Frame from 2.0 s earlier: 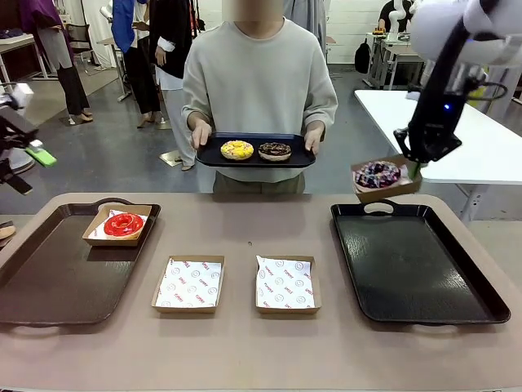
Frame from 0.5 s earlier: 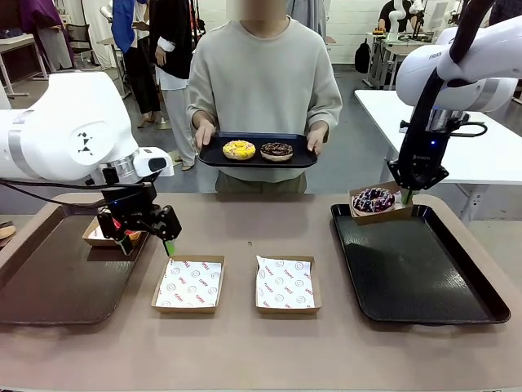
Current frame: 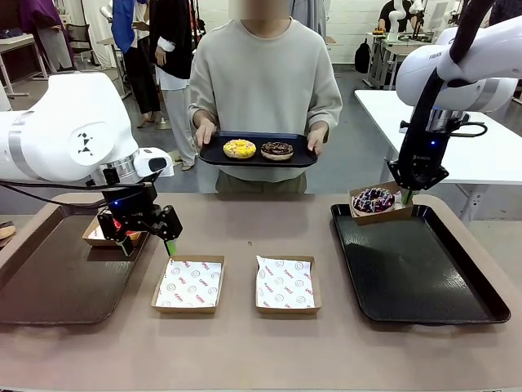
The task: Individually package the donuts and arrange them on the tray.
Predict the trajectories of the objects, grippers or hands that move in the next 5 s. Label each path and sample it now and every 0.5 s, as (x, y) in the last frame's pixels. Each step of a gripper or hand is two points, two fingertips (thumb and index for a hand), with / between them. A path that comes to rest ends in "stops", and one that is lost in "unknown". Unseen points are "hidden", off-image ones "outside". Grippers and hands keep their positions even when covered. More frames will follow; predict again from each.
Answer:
dark donut with white drizzle: (374, 202) (373, 203) (373, 209) (366, 216) (363, 221) (363, 224) (362, 223) (363, 224) stops
paper-lined cardboard box: (381, 203) (381, 204) (379, 210) (372, 216) (369, 221) (368, 225) stops
paper-lined cardboard box: (190, 284) (190, 284) (190, 284) (190, 284) (190, 284) (190, 284) (190, 284) (190, 284) (190, 284) (190, 278) (188, 247)
robot's left gripper: (172, 253)/(133, 253) (172, 254)/(133, 254) (177, 261)/(137, 262) (180, 274)/(140, 275) (184, 274)/(144, 275) (187, 276)/(148, 278) (185, 276)/(146, 276) (172, 281)/(162, 280) (168, 279)/(166, 279) (167, 278)/(167, 278) (168, 273)/(167, 273)
robot's right gripper: (406, 202)/(405, 202) (406, 203)/(405, 202) (403, 208)/(403, 208) (393, 213)/(393, 213) (392, 218)/(392, 218) (391, 223)/(391, 222) (391, 222)/(390, 222) (405, 220)/(378, 219) (409, 218)/(375, 217) (411, 218)/(376, 217) (412, 214)/(377, 210)

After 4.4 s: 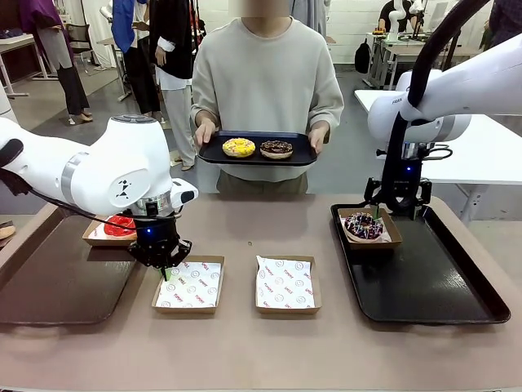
paper-lined cardboard box: (190, 284) (188, 253) (187, 221) (191, 193) (199, 187) stops
yellow sprinkled donut: (239, 148) (238, 148) (237, 148) (235, 147) (233, 148) (232, 149) (227, 151) (217, 162) (210, 179) (206, 189) (206, 189)
hand on the left: (206, 142)/(200, 147) (206, 141)/(199, 146) (206, 141)/(199, 146) (205, 139)/(197, 144) (200, 131)/(188, 136) (230, 140)/(236, 147) (238, 146)/(240, 149) (233, 152)/(222, 150) (215, 147)/(206, 150) (203, 144)/(194, 149) (199, 143)/(191, 148)
robot's left gripper: (168, 278)/(165, 278) (167, 276)/(167, 276) (162, 224)/(161, 225) (168, 182)/(168, 182) (177, 178)/(176, 178) stops
robot's right gripper: (410, 218)/(376, 217) (412, 216)/(378, 214) (430, 193)/(400, 174) (503, 206)/(492, 170) (520, 227)/(519, 187) outside stops

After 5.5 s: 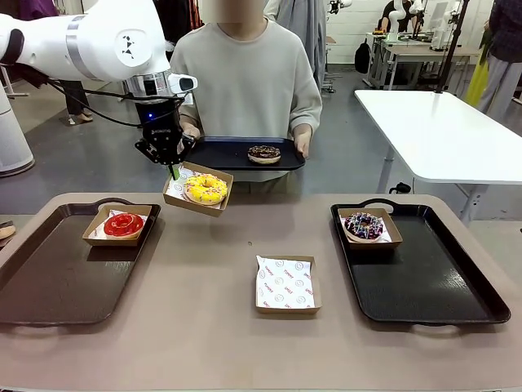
paper-lined cardboard box: (198, 189) (198, 189) (198, 189) (187, 190) (133, 194) (90, 207) (74, 220) (72, 223) (72, 223) (66, 235) (64, 246)
yellow sprinkled donut: (206, 189) (206, 189) (206, 189) (195, 191) (143, 196) (102, 208) (86, 220) (84, 223) (84, 223) (78, 237) (76, 247)
chocolate sprinkled donut: (264, 154) (273, 153) (279, 153) stops
small dark serving tray: (245, 154) (254, 152) (259, 152) stops
hand on the left: (194, 141)/(187, 148) (199, 145)/(193, 149) (204, 144)/(198, 150) stops
hand on the right: (300, 151)/(306, 157) (309, 150)/(315, 155) (315, 150)/(320, 155) stops
robot's left gripper: (176, 177)/(175, 177) (176, 177)/(175, 177) (176, 177)/(175, 177) (174, 176)/(173, 176) (113, 174)/(113, 174) (62, 196)/(62, 196) (47, 210)/(46, 211) (47, 211)/(46, 211) (47, 211)/(46, 211) (42, 224)/(41, 224) (37, 238)/(37, 238)
robot's right gripper: outside outside outside (517, 228)/(515, 189) (489, 195)/(468, 164) (430, 206)/(394, 188) (387, 230)/(348, 218) (386, 231)/(347, 218) (385, 231)/(346, 218) (375, 251)/(333, 242) (361, 263)/(318, 257)

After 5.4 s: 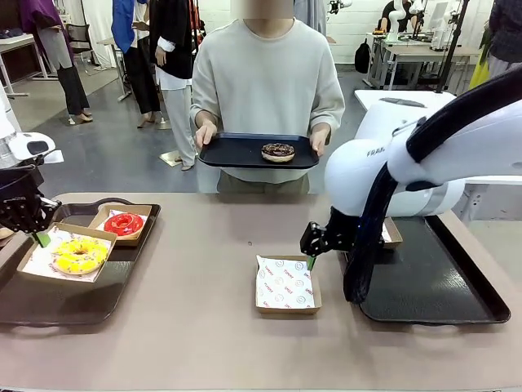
paper-lined cardboard box: (68, 255) (71, 257) (74, 258) (78, 260) (82, 264) (84, 267) (83, 270) stops
paper-lined cardboard box: (287, 284) (287, 284) (287, 284) (287, 284) (287, 284) (287, 284) (287, 284) (286, 284) (285, 284) (284, 273) (283, 229)
yellow sprinkled donut: (80, 256) (83, 259) (86, 260) (89, 261) (92, 265) (94, 267) stops
robot's left gripper: (43, 245)/(43, 245) (47, 248)/(47, 248) (48, 248)/(47, 248) (55, 247)/(55, 247) (59, 253)/(58, 253) (61, 256)/(61, 256) (70, 255)/(53, 255) (73, 254)/(48, 254) (79, 252)/(41, 252) (79, 252)/(38, 252) (40, 221)/(14, 242)
robot's right gripper: (352, 273)/(311, 267) (341, 276)/(300, 275) (342, 275)/(301, 274) (343, 283)/(302, 282) (338, 285)/(297, 282) (337, 286)/(297, 283) (325, 289)/(304, 287) (315, 288)/(311, 288) (313, 287)/(312, 287) (312, 286)/(312, 285) (315, 223)/(314, 223)

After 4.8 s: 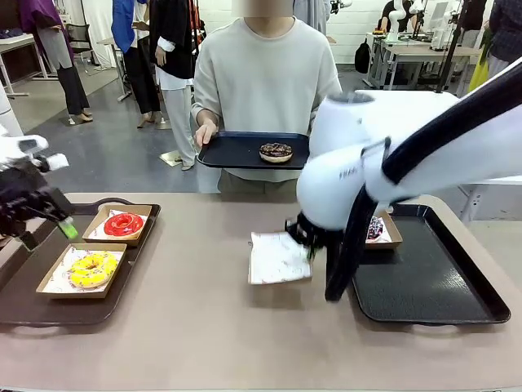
paper-lined cardboard box: (281, 258) (283, 194) (275, 171) (269, 167) (267, 167) (267, 167) (267, 168) (269, 170) (274, 171) (280, 173) (328, 194)
chocolate sprinkled donut: (276, 153) (274, 152) (271, 152) (267, 151) (264, 151) (261, 138) (262, 139) (269, 168) (273, 171) (277, 174) (323, 195)
small dark serving tray: (257, 150) (256, 150) (253, 150) (250, 150) (248, 150) (248, 151) (252, 151) (254, 151) (251, 152) (248, 153) (244, 154)
hand on the left: (205, 142)/(199, 148) (205, 141)/(198, 147) (204, 138)/(195, 148) (222, 123)/(212, 131) (248, 135)/(251, 137) (257, 136)/(276, 132) (259, 137)/(278, 135) (265, 158)/(270, 166) (236, 154)/(236, 160) (206, 149)/(201, 154) (191, 148)/(185, 152)
hand on the right: outside outside outside (310, 146)/(316, 152) (309, 147)/(315, 152) (309, 147)/(315, 153) (311, 147)/(317, 153) (312, 148)/(318, 154) outside outside (297, 152)/(305, 157)
robot's left gripper: (71, 240)/(36, 250) outside outside outside stops
robot's right gripper: (310, 258)/(310, 258) (316, 186)/(315, 186) (302, 170)/(301, 170) (295, 166)/(294, 166) (294, 167)/(293, 167) (294, 167)/(293, 166) (294, 167)/(293, 166) (294, 167)/(294, 166) (294, 167)/(293, 166) (296, 168)/(296, 168) (356, 185)/(355, 185)

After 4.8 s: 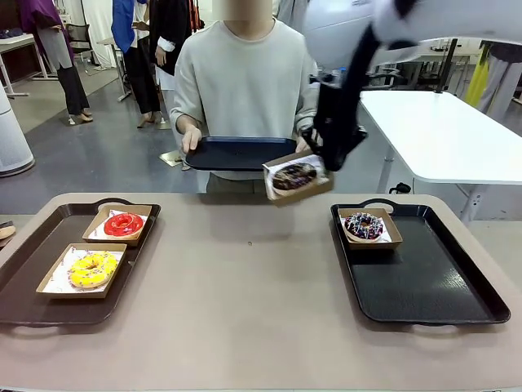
paper-lined cardboard box: (298, 177) (369, 216) (408, 239) (410, 244) (411, 246) (404, 253) (393, 264) (393, 273) stops
chocolate sprinkled donut: (294, 178) (361, 218) (401, 242) (404, 248) (405, 250) (398, 257) (387, 268) (387, 278) stops
small dark serving tray: (245, 154) (247, 153) (273, 148) (322, 137) (352, 127) (379, 126) (408, 131) (429, 139) (442, 147) stops
hand on the left: (193, 149)/(186, 153) (193, 148)/(187, 153) (219, 146)/(215, 154) (277, 140)/(276, 149) (330, 135)/(329, 143) (377, 136)/(377, 144) (423, 142)/(423, 150) (436, 150)/(438, 158) (453, 155)/(454, 164) (457, 156)/(456, 165) (459, 157)/(457, 166)
hand on the right: (298, 151)/(306, 156) (299, 151)/(308, 157) (319, 143)/(324, 147) (355, 126)/(348, 127) (370, 113)/(360, 115) (381, 110)/(372, 112) (391, 112)/(383, 114) (412, 121)/(406, 125) (423, 129)/(417, 133) stops
robot's right gripper: (324, 171)/(323, 171) (404, 217)/(403, 217) (440, 238)/(439, 238) (439, 244)/(438, 244) (440, 242)/(439, 242) (431, 251)/(430, 251) (420, 261)/(419, 261) (436, 266)/(402, 263) (438, 264)/(401, 260) (441, 263)/(401, 258) (466, 232)/(442, 213)

